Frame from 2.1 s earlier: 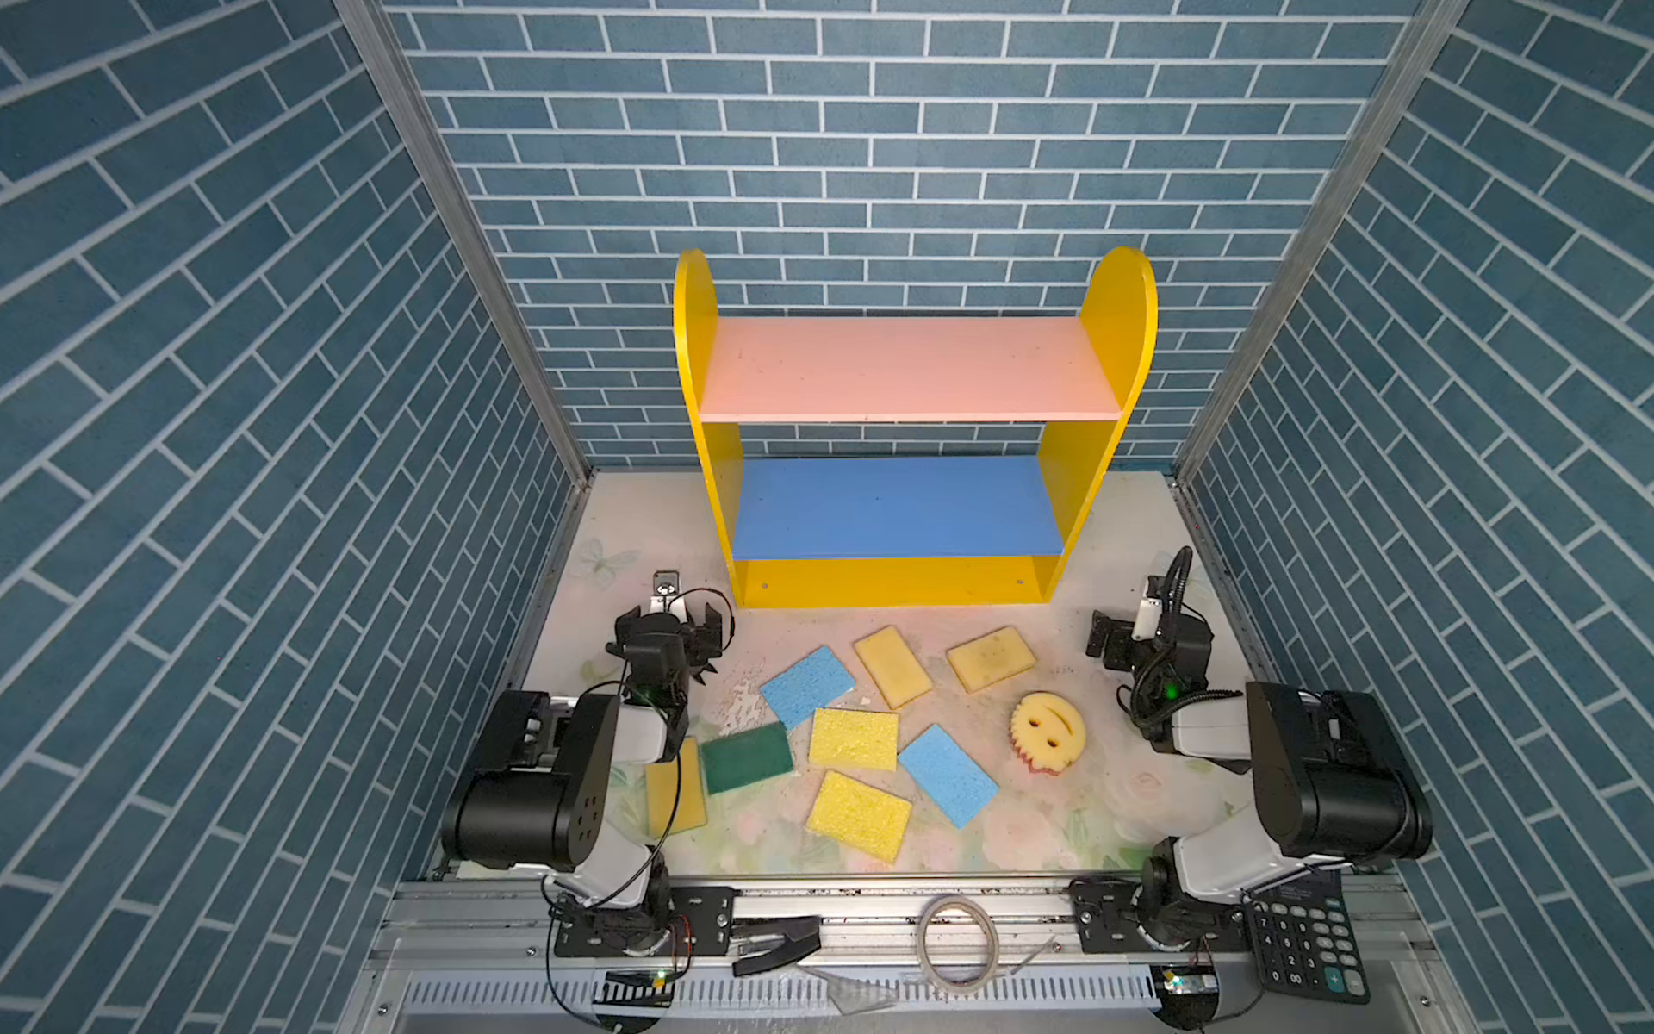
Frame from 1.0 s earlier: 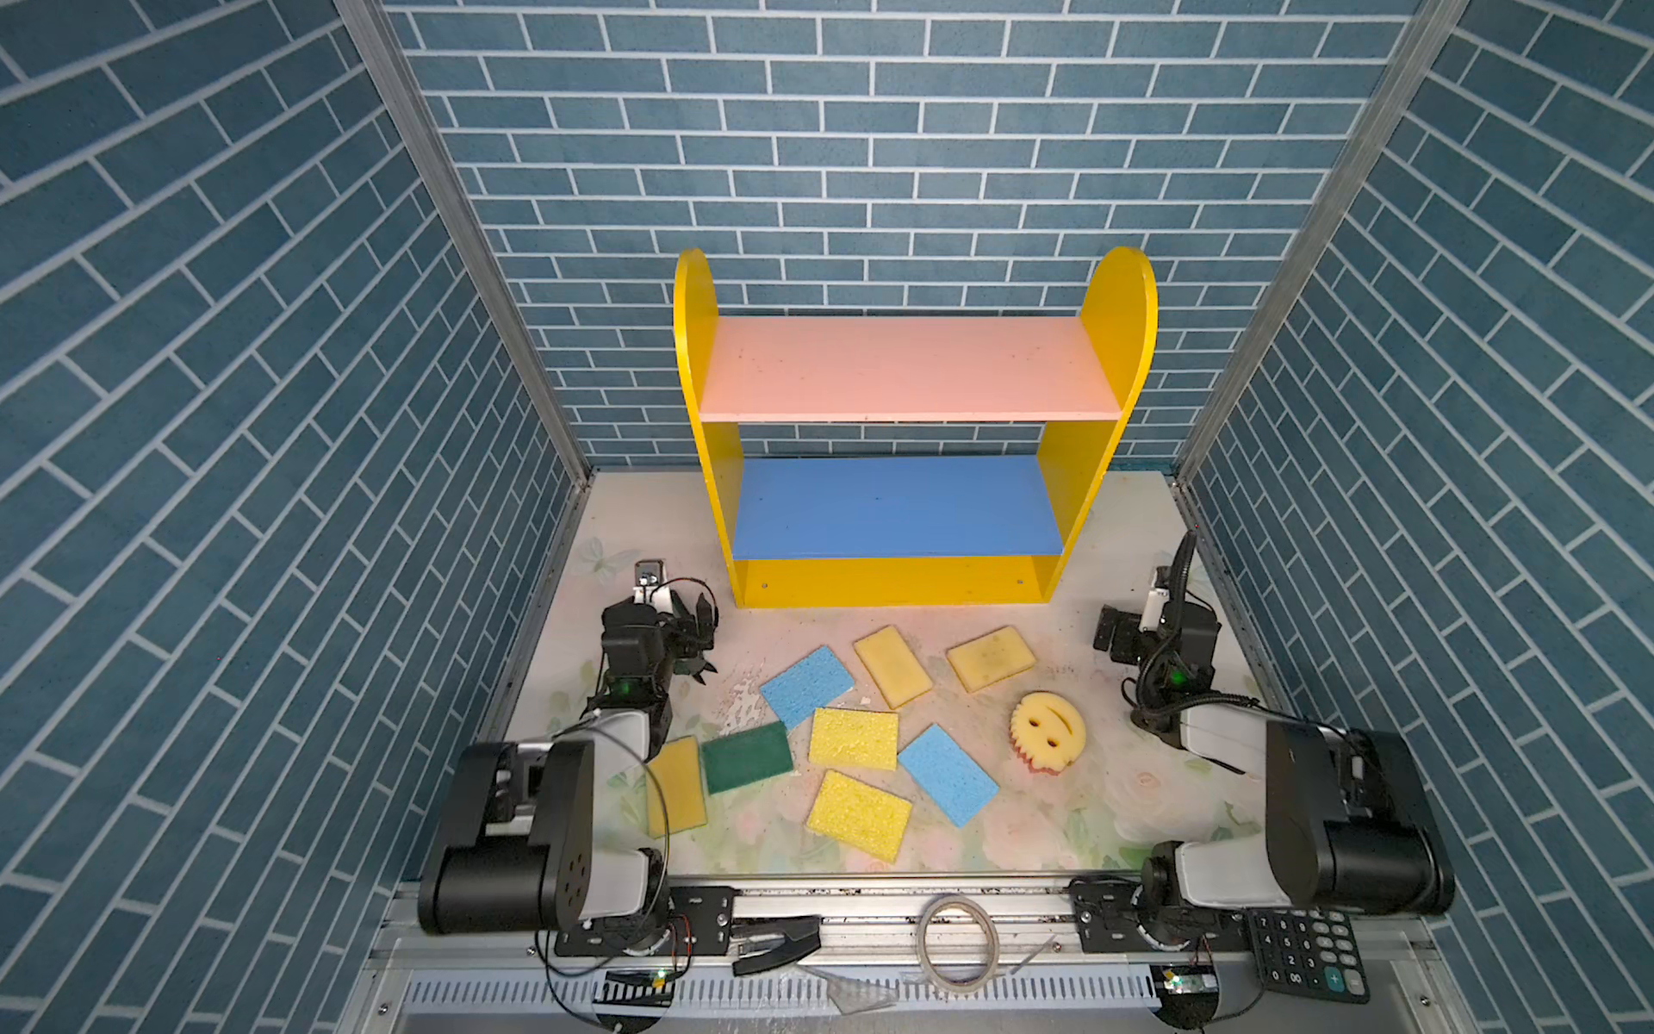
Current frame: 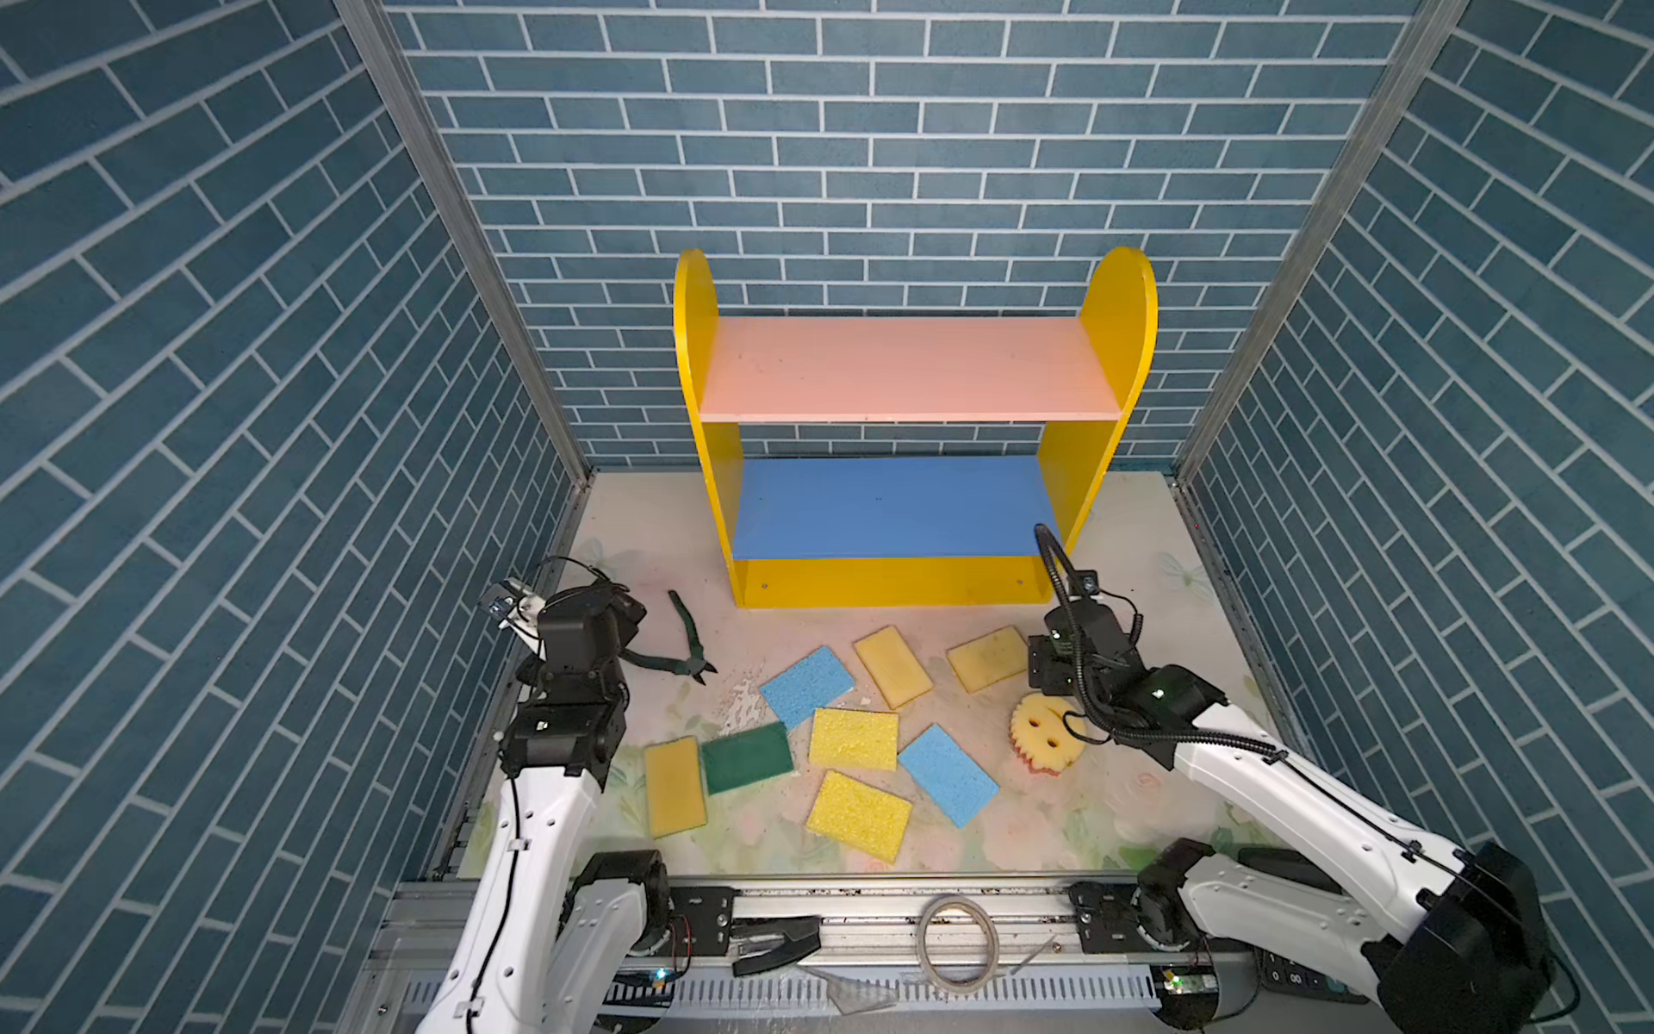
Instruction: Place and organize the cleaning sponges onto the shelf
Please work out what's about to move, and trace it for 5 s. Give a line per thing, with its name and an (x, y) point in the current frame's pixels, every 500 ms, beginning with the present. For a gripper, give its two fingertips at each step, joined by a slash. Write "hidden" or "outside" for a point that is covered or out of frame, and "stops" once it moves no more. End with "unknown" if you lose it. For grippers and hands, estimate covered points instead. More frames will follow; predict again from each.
tan rectangular sponge: (990, 657) (990, 657) (990, 657) (990, 657) (990, 657) (969, 641) (961, 636) (959, 636) (942, 645) (926, 632) (907, 614)
robot's left gripper: (552, 641)/(601, 585) (695, 605)/(729, 588) (790, 628)/(819, 620) (846, 644)/(874, 640) (864, 635)/(893, 632) (866, 630)/(897, 629) (867, 630)/(898, 629) (870, 632)/(902, 630) (874, 634)/(905, 634) (858, 627)/(890, 626) (830, 621)/(867, 618)
robot's right gripper: (1040, 644)/(1100, 644) (1014, 683)/(1029, 680) (973, 703)/(1003, 697) (993, 661)/(1026, 674) (998, 656)/(1034, 673) (980, 641)/(1004, 653) (983, 639)/(994, 643) (979, 640)/(989, 644) (964, 645)/(966, 645) (936, 616)/(937, 617) (958, 599)/(960, 599)

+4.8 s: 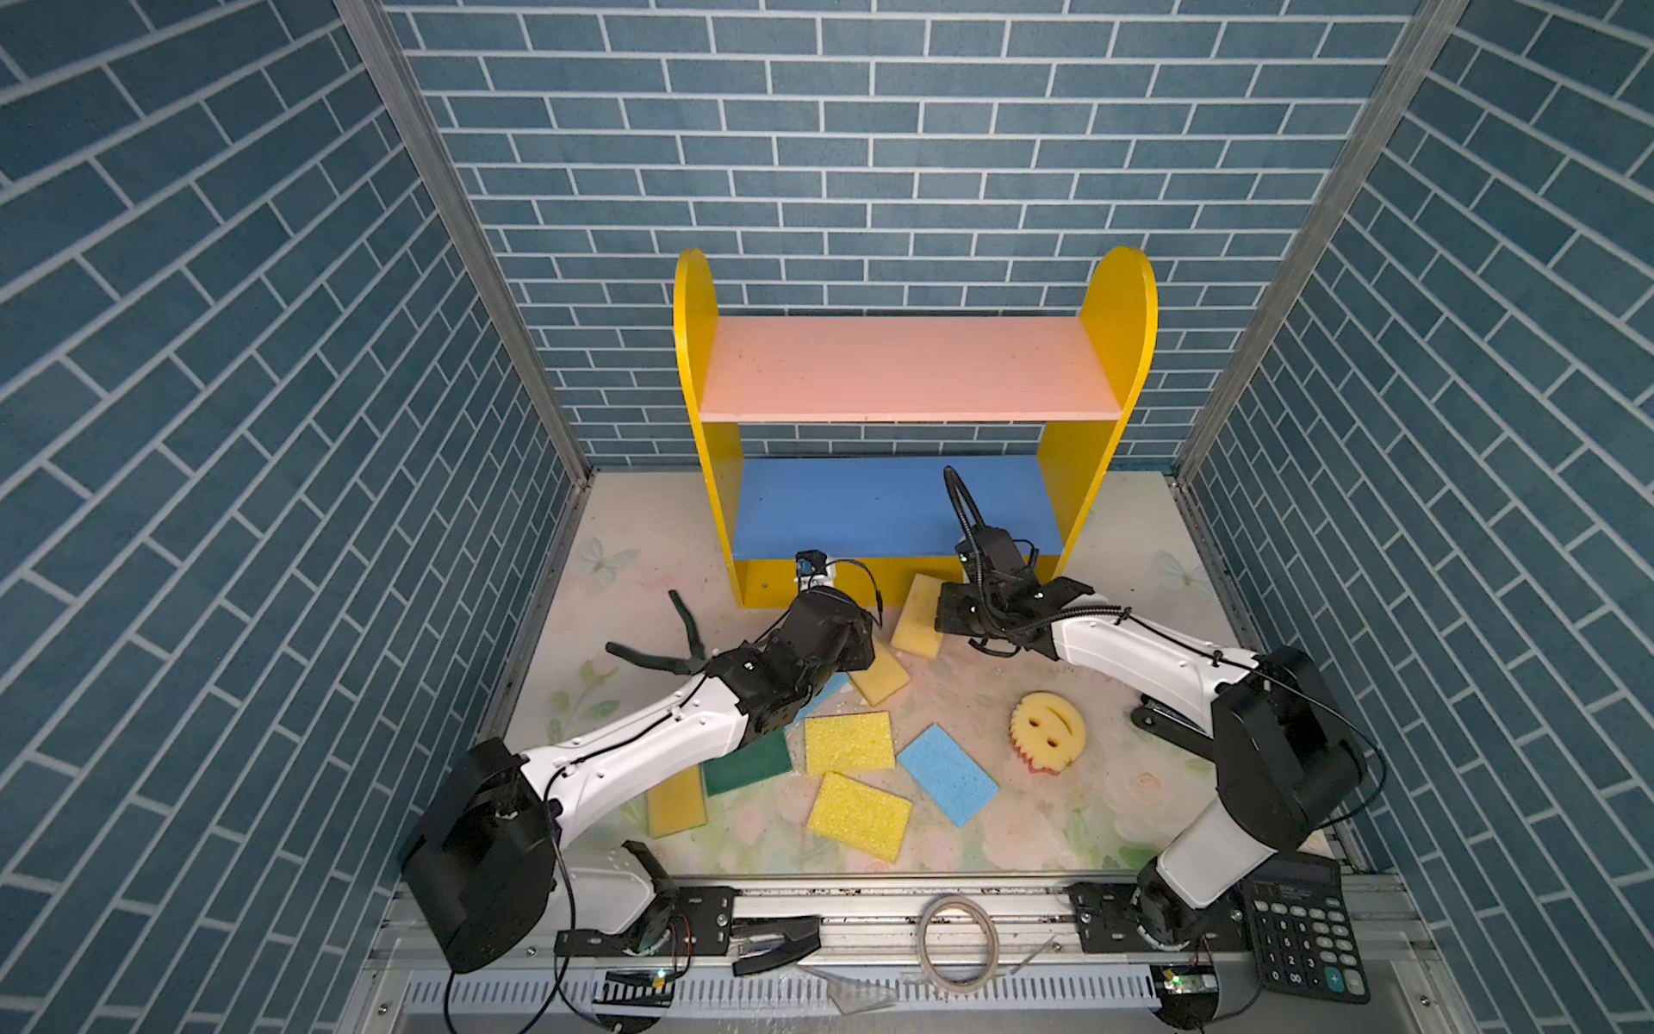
tan rectangular sponge: (923, 615) (884, 613) (833, 604) (807, 594) (804, 592) (805, 594) (807, 596) (805, 591) stops
robot's left gripper: (836, 621)/(871, 618) (809, 632)/(857, 624) (782, 652)/(797, 647) (731, 673)/(752, 665) (706, 688)/(741, 674) (706, 678)/(707, 678) (701, 682)/(702, 682) (703, 687)/(705, 686) (703, 690)/(705, 690) (715, 693)/(720, 691) (769, 664)/(770, 663)
robot's right gripper: (945, 609)/(947, 609) (920, 597)/(922, 597) (841, 595)/(842, 595) (820, 585)/(821, 585) (821, 583)/(833, 580) (800, 603)/(801, 603) (799, 649)/(800, 648) (802, 637)/(803, 636) (803, 619)/(804, 618) (827, 616)/(829, 616) (875, 610)/(876, 610)

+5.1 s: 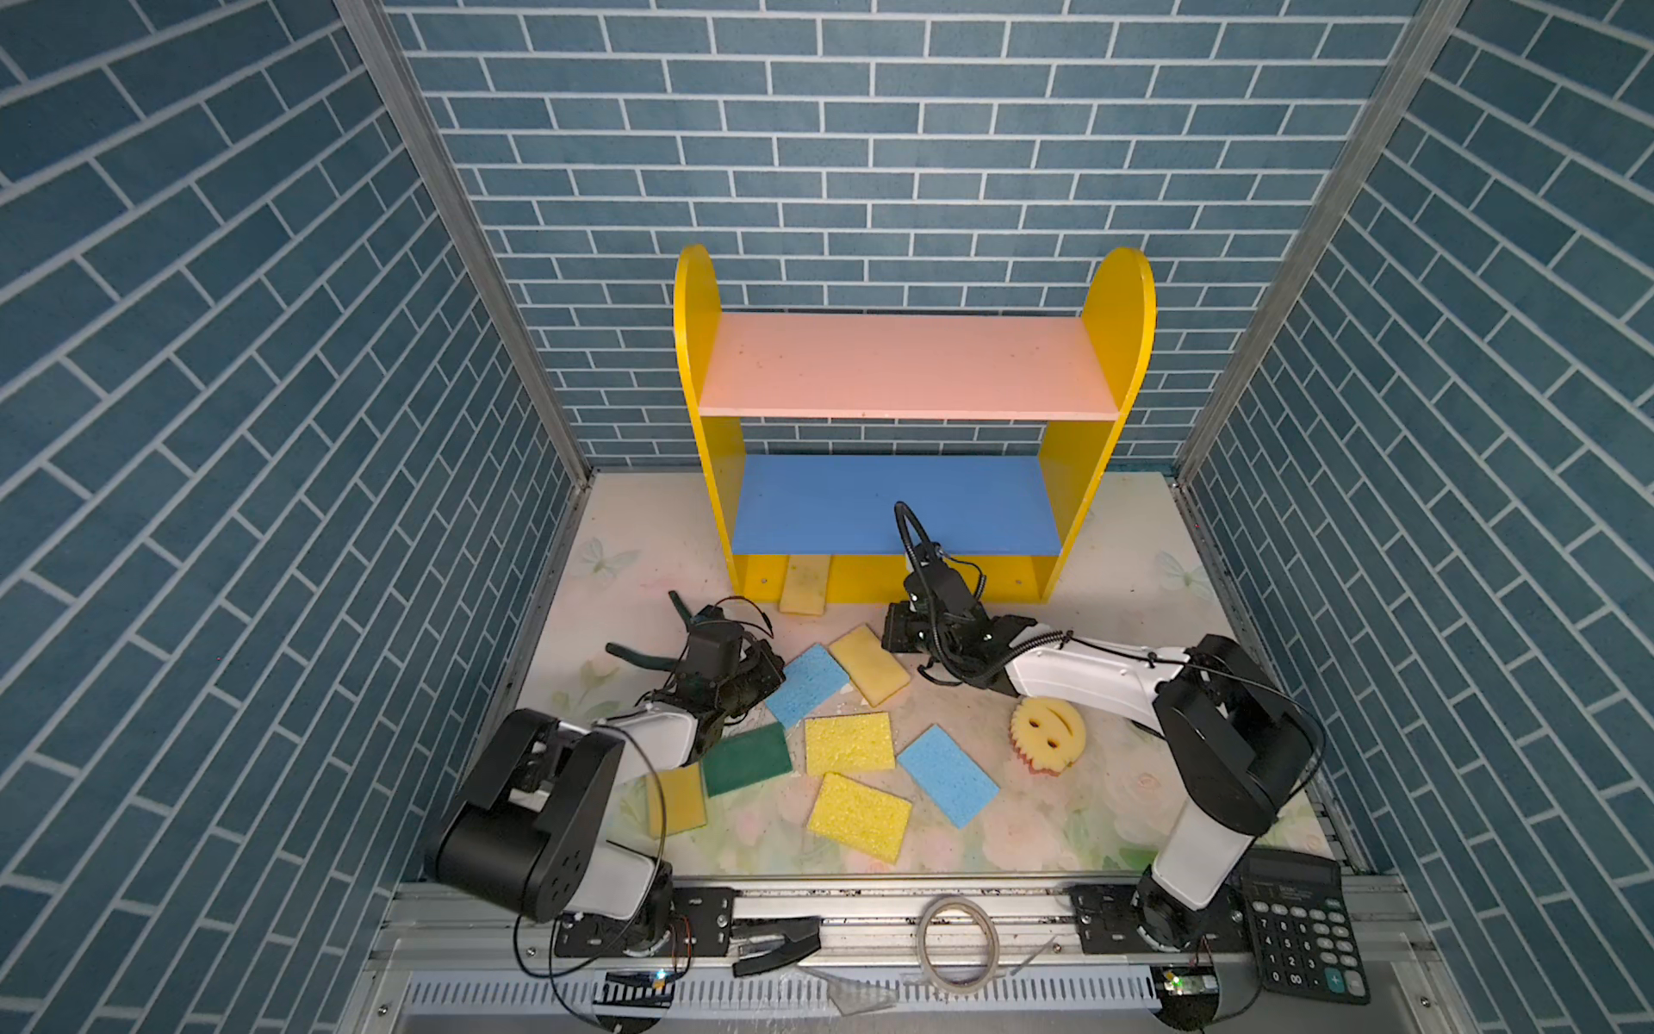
robot's left gripper: (781, 661)/(781, 661) (799, 629)/(800, 629) (807, 611)/(807, 610) (817, 601)/(817, 601) (809, 601)/(810, 601) (807, 610)/(807, 609) (801, 605)/(802, 605) (799, 597)/(799, 597) (796, 596)/(797, 596) (791, 603)/(792, 602) (774, 610)/(774, 610)
robot's right gripper: (887, 616)/(888, 616) (924, 621)/(925, 621) (935, 629)/(936, 629) (937, 628)/(939, 628) (936, 629)/(937, 630) (936, 634)/(938, 635) (938, 635)/(939, 635) (938, 635)/(940, 635) (939, 638)/(941, 638) (941, 643)/(942, 643) (950, 679)/(964, 680)

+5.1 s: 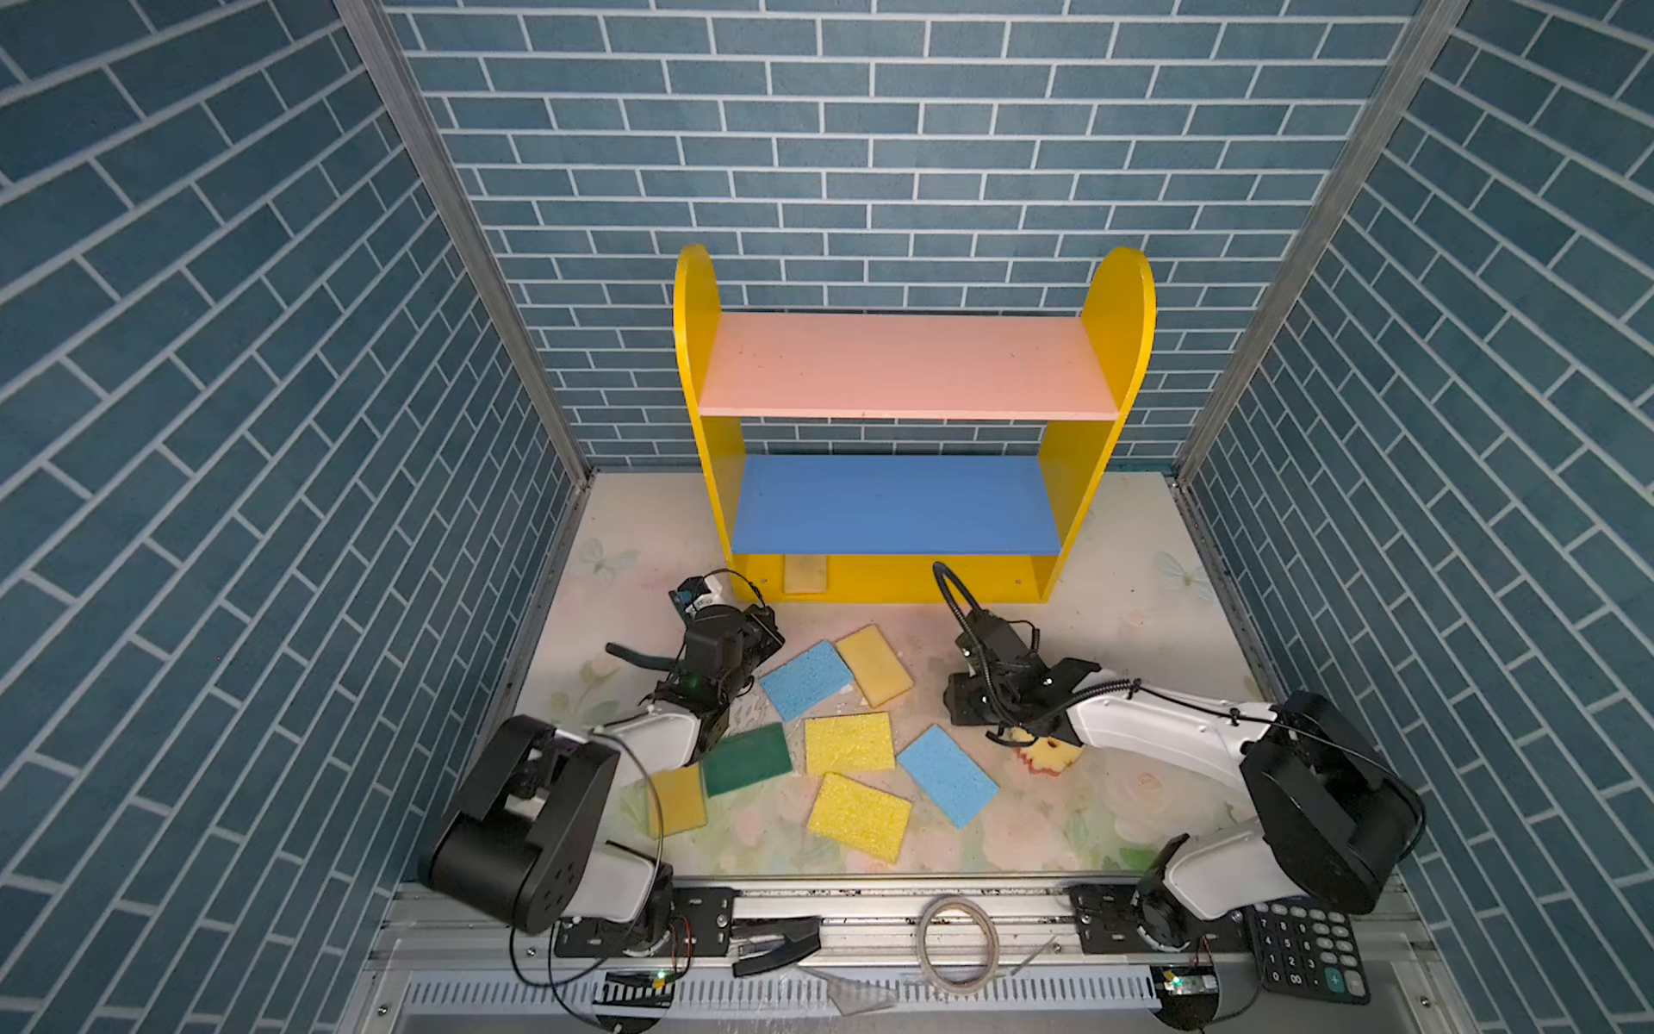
blue rectangular sponge: (948, 773) (948, 772) (943, 760) (979, 675) (941, 628) (921, 617) (911, 612) (912, 615) (910, 612) (899, 601) (884, 587)
robot's left gripper: (769, 612)/(771, 610) (756, 620)/(763, 616) (789, 637)/(796, 635) (799, 640)/(808, 637) (781, 640)/(791, 637) (761, 651)/(775, 646) (756, 658)/(775, 651) stops
robot's right gripper: (944, 699)/(966, 698) (945, 751)/(972, 748) (950, 737)/(951, 737) (989, 656)/(991, 656) (952, 612)/(954, 612) (928, 590)/(929, 591) (911, 590)/(928, 594) (916, 640)/(917, 640) (932, 667)/(934, 667) (916, 629)/(917, 630) (899, 623)/(900, 623)

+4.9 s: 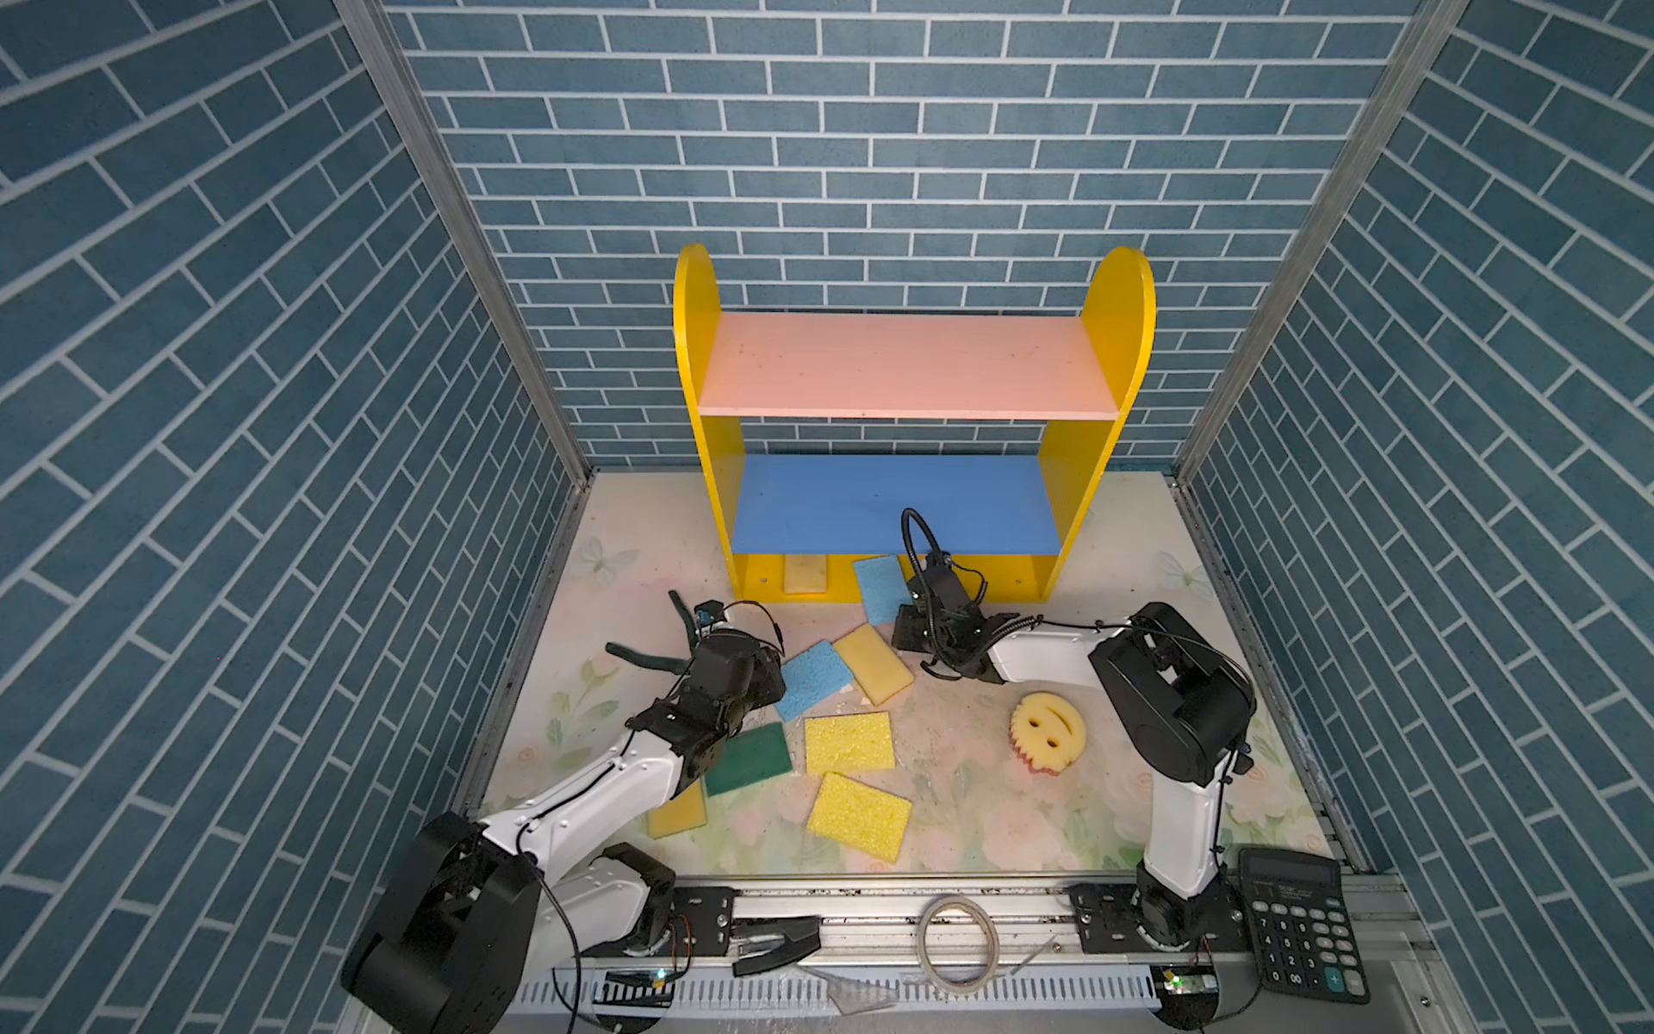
robot's right gripper: (902, 622)/(904, 622) (888, 631)/(889, 632) (882, 622)/(883, 622) (907, 651)/(908, 652) (891, 634)/(892, 635) (881, 616)/(882, 617) (875, 602)/(876, 603) stops

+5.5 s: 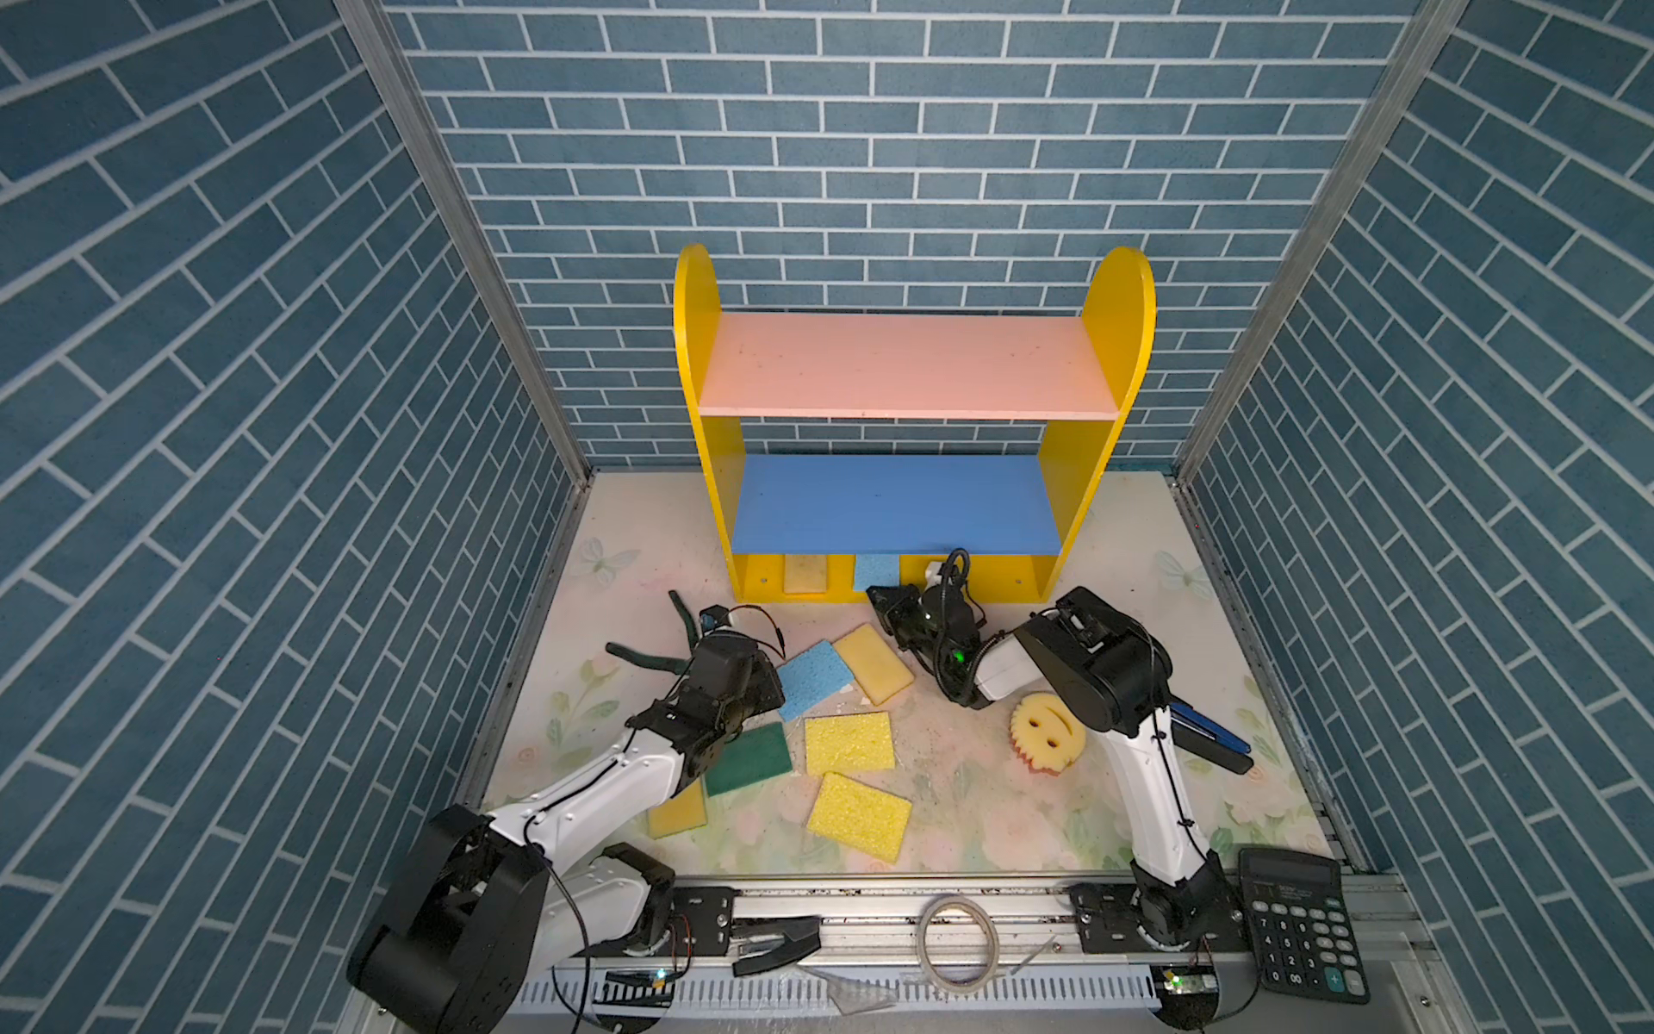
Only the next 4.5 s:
robot's right gripper: (870, 594)/(870, 595) (889, 609)/(889, 610) (911, 622)/(911, 623) (903, 614)/(903, 615) (899, 600)/(899, 601) (897, 589)/(897, 590) (903, 591)/(903, 592) (930, 626)/(931, 627) (932, 680)/(934, 680) (939, 669)/(941, 669)

